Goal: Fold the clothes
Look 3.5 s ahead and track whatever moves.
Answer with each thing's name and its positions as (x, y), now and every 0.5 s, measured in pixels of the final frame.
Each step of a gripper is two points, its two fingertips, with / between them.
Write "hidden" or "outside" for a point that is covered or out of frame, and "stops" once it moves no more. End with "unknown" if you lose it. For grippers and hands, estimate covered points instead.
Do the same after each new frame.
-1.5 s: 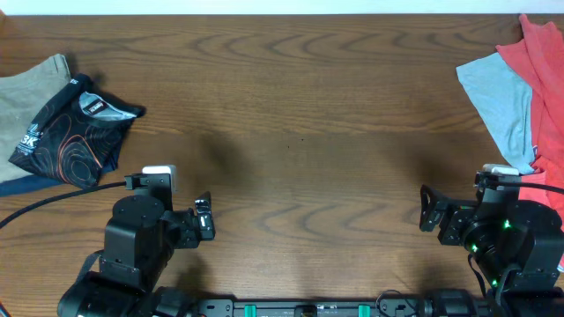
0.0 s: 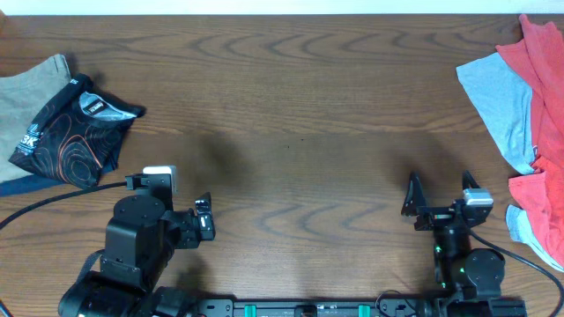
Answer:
robot's left gripper: (159, 195)/(210, 195) (159, 195)/(210, 195) (159, 195)/(210, 195) (159, 195)/(209, 195) (140, 214)/(190, 207) (149, 193)/(194, 186) (152, 180)/(199, 178) (152, 180)/(199, 178)

